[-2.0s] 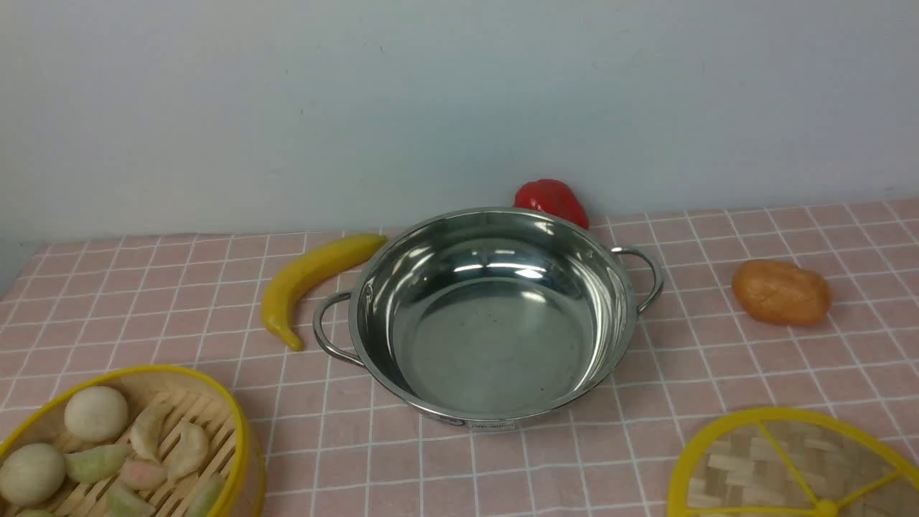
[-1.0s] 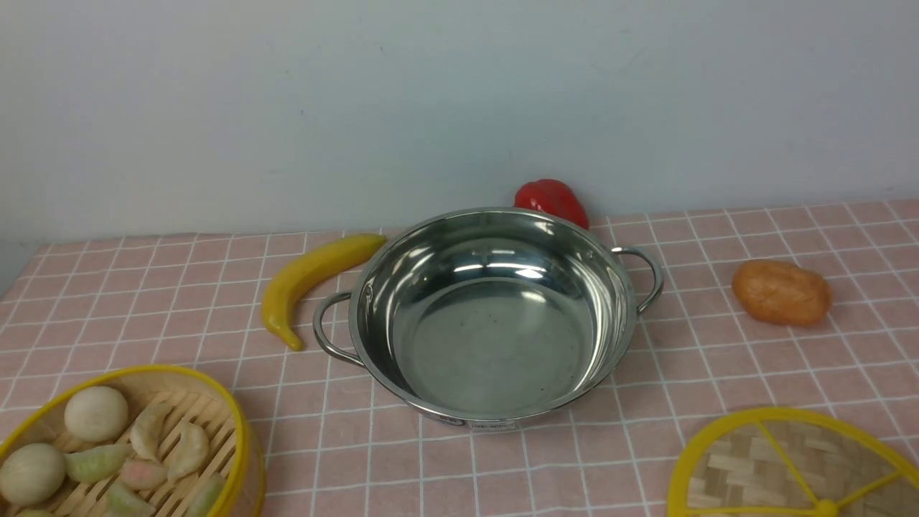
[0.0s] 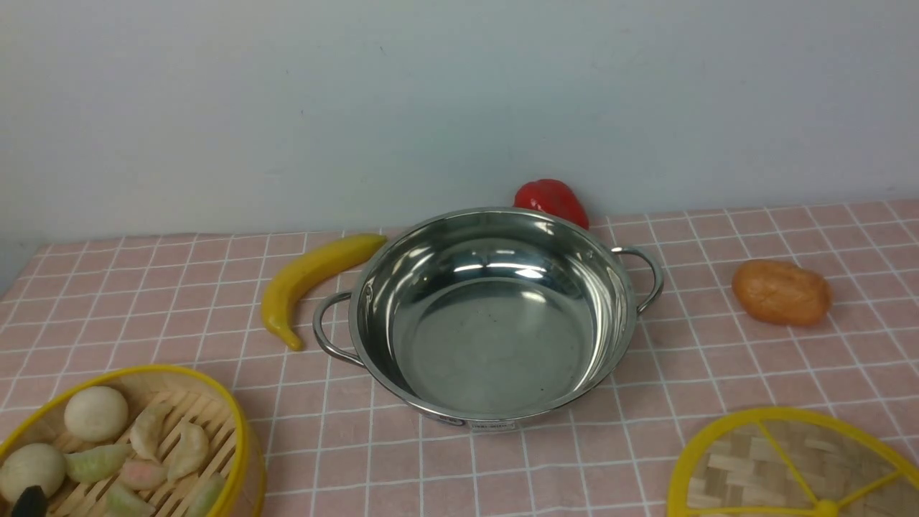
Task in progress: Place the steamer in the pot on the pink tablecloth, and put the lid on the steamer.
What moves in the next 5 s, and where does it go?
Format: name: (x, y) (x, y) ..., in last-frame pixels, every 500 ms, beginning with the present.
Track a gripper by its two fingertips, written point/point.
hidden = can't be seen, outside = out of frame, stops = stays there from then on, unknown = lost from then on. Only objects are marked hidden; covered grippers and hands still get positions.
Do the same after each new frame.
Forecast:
yellow-rimmed bamboo steamer with dumplings: (121, 471) (121, 471) (121, 471) (121, 471) (121, 471) (121, 471) (121, 471) (115, 469) (105, 466) (128, 374) (339, 200)
robot's left gripper: outside/(44, 505) outside outside outside outside outside outside outside outside (145, 388)/(151, 392) (372, 247)/(376, 254)

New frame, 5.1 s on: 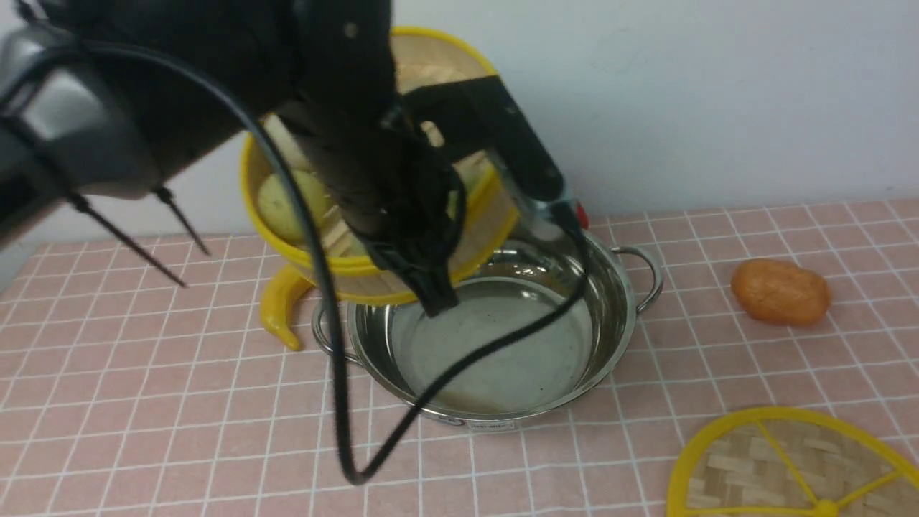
yellow-rimmed bamboo steamer with dumplings: (381, 165) (484, 299) (488, 306) stops
woven bamboo lid with yellow spokes: (816, 513) (816, 513) (816, 513) (816, 513) (816, 513) (816, 513) (816, 513) (816, 513) (818, 504) (823, 483) (666, 208)
robot's left gripper: (418, 257)/(421, 264) (504, 371)/(505, 378) (514, 382)/(516, 389) (495, 368)/(500, 393) (494, 237)/(526, 298) (252, 31)/(252, 31) (30, 282)/(30, 282) outside outside outside outside
robot's right gripper: outside outside outside outside outside (891, 430)/outside (855, 429)/(885, 420) (848, 502)/(880, 495) (818, 504)/(848, 497) outside/(849, 515) (684, 187)/(700, 177)

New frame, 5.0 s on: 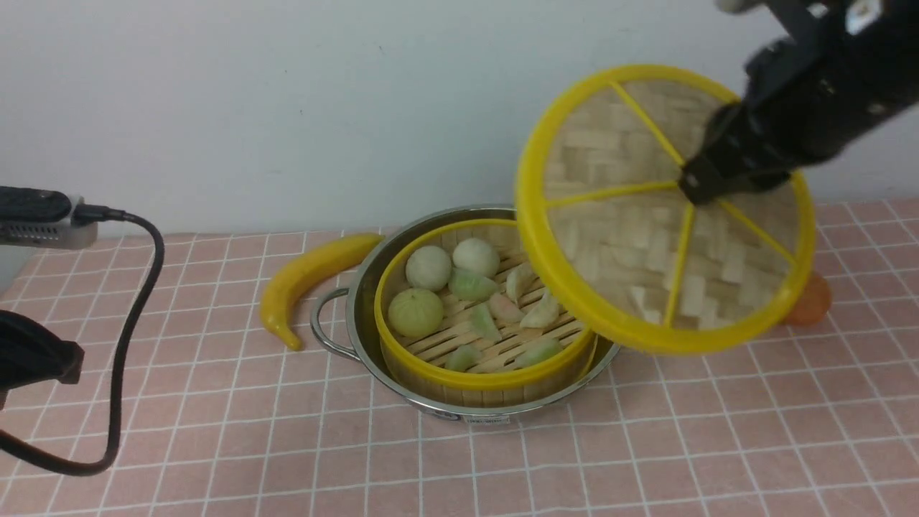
woven bamboo lid with yellow spokes: (666, 208) (542, 221) (492, 244) (492, 254) (496, 265) (501, 279) (495, 273) (489, 285) (485, 294) stops
robot's left gripper: outside outside outside/(8, 372) outside/(19, 374) outside/(26, 368) (3, 366)/(32, 367) (2, 366)/(35, 367) (2, 367)/(37, 367) (1, 367)/(38, 367) (1, 367)/(38, 367) (4, 358)/(43, 359)
robot's right gripper: (684, 187)/(700, 177) (504, 211)/(517, 201) (495, 230)/(508, 220) (497, 244)/(510, 234) (511, 231)/(527, 222) (499, 242)/(513, 233) (500, 249)/(513, 240) (486, 260)/(499, 251) (481, 263)/(493, 254) (471, 265)/(494, 247) (555, 25)/(555, 25)

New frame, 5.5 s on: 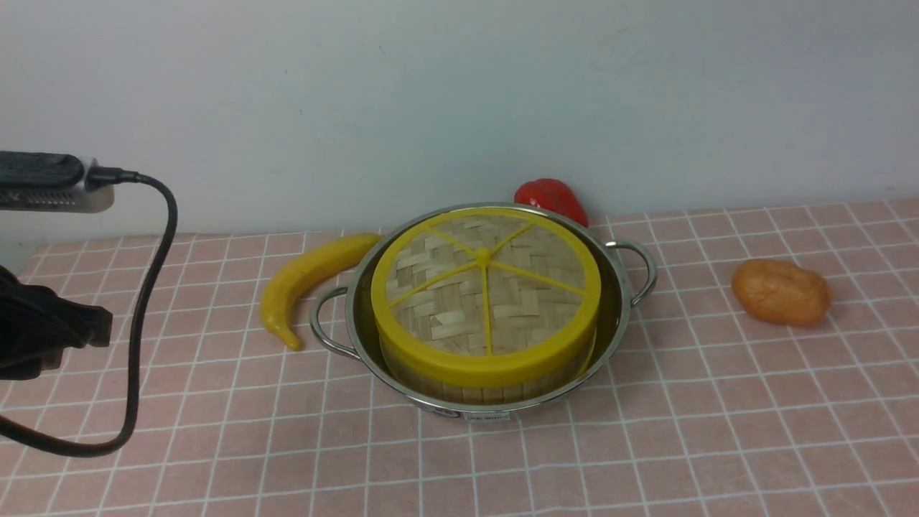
robot's left gripper: (6, 349)/(48, 350) (5, 349)/(50, 350) (5, 350)/(50, 351) (5, 350)/(50, 351) (5, 350)/(50, 351) (5, 349)/(50, 351) outside/(2, 245) (1, 482)/(51, 486) outside stops

